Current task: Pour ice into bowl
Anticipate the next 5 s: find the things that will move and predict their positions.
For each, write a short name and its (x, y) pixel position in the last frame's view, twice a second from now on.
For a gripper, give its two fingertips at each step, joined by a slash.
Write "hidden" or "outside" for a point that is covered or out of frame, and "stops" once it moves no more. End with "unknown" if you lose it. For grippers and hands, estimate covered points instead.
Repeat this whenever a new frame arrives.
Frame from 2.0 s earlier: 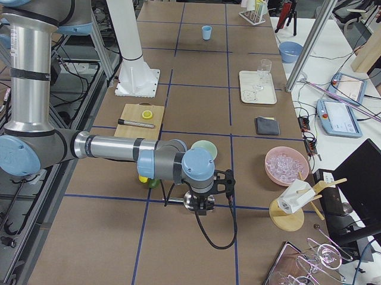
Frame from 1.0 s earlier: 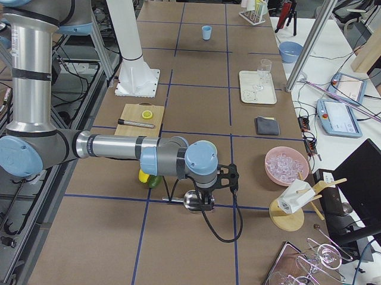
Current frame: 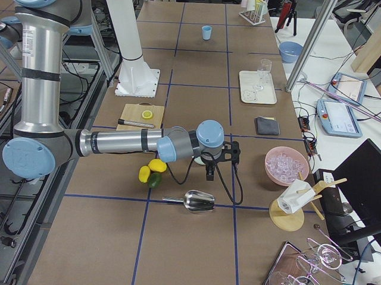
light green bowl: (204, 153) (204, 153) (203, 152) (203, 148) (202, 138) (202, 109) (201, 80) (203, 68) (206, 64) (206, 61) (205, 59)
robot's left gripper: outside/(211, 3) outside/(210, 5) outside/(210, 4) (210, 3)/(208, 8) (207, 9)/(206, 15) (204, 10)/(202, 15) (204, 17)/(203, 23) (206, 23)/(205, 29) (207, 25)/(207, 31) stops
robot's right gripper: (211, 155)/(210, 175) (206, 153)/(204, 170) (201, 154)/(200, 170) (200, 159)/(200, 164) (200, 149)/(200, 150) (207, 115)/(207, 116) (200, 83)/(200, 84) (198, 70)/(198, 71) (206, 69)/(205, 70) (204, 68)/(203, 68) (204, 66)/(203, 67)

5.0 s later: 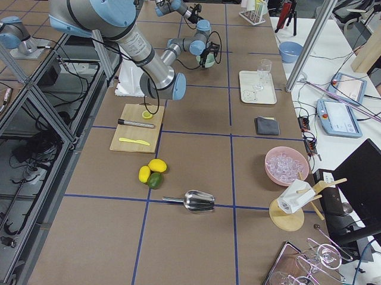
robot's right gripper: (204, 66)/(203, 67) (203, 67)/(203, 67) (204, 62)/(201, 70) (204, 61)/(201, 70) (204, 60)/(201, 69) (205, 60)/(201, 69) (206, 58)/(203, 67) stops

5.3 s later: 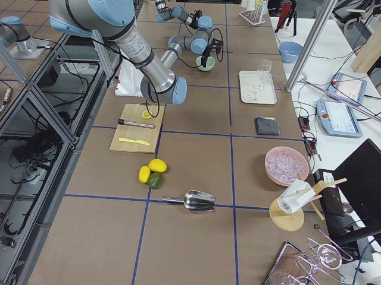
light blue cup: hidden hidden (211, 33) (211, 35) (211, 38) stops
robot's left gripper: (210, 30)/(209, 36) (211, 30)/(210, 35) (213, 32)/(212, 37) (216, 37)/(214, 43) (216, 37)/(214, 45) (214, 35)/(211, 44) (213, 36)/(211, 44) (213, 38)/(211, 45) stops
robot's right gripper: (208, 57)/(205, 67) (209, 56)/(206, 66) (209, 62)/(205, 73) (208, 68)/(204, 79) stops

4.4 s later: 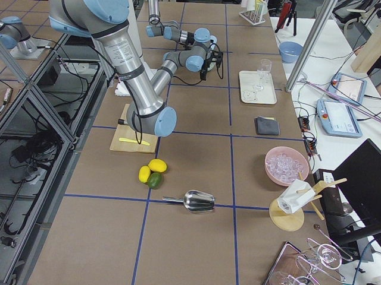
light blue cup: (211, 40) (211, 39) (210, 39) (210, 39) (210, 39) hidden hidden hidden (214, 30) (213, 29) (213, 26)
robot's left gripper: (214, 42)/(211, 45) (214, 41)/(211, 44) (214, 37)/(211, 42) (214, 36)/(211, 44) (213, 38)/(209, 47) (212, 42)/(207, 51) (211, 44)/(206, 52) (215, 39)/(211, 46) (217, 31)/(214, 39) (218, 26)/(215, 33) (216, 24)/(213, 30)

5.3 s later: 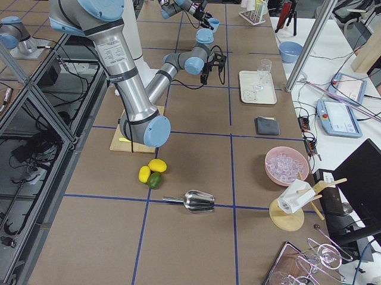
light blue cup: (213, 25) (214, 23) (214, 23) (211, 27) (209, 32) stops
robot's left gripper: (216, 24)/(214, 29) (217, 20)/(216, 25) (215, 22)/(215, 26) (212, 27)/(212, 32) (211, 30)/(211, 35) (210, 29)/(210, 35) (209, 27)/(208, 34) (209, 24)/(207, 31) (211, 21)/(209, 28) (215, 16)/(213, 23) (219, 12)/(216, 19)
robot's right gripper: (210, 71)/(205, 84) (210, 71)/(206, 83) (210, 71)/(206, 83) (210, 70)/(206, 83) (211, 70)/(207, 83) (211, 70)/(207, 83) (206, 68)/(203, 80) (205, 66)/(202, 77) (205, 63)/(202, 73) (209, 60)/(206, 70) (206, 62)/(204, 72)

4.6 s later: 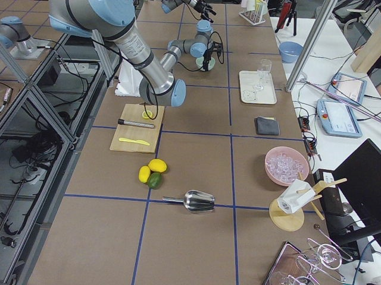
light green bowl: (205, 63) (205, 62) (204, 61) (208, 53) (211, 64) (213, 81) (209, 110) (205, 139) (203, 156) hidden hidden
robot's left gripper: (216, 15)/(213, 22) (219, 11)/(216, 19) (225, 10)/(222, 18) (226, 10)/(223, 18) (222, 10)/(219, 17) outside/(221, 4) outside stops
robot's right gripper: (209, 60)/(207, 70) (205, 62)/(203, 72) (203, 68)/(203, 70) (207, 60)/(207, 61) (208, 64)/(208, 65) (214, 90)/(214, 91) (212, 128)/(212, 129) (204, 156)/(204, 157) (202, 164)/(202, 166) (208, 161)/(210, 175) (211, 169)/(215, 188)

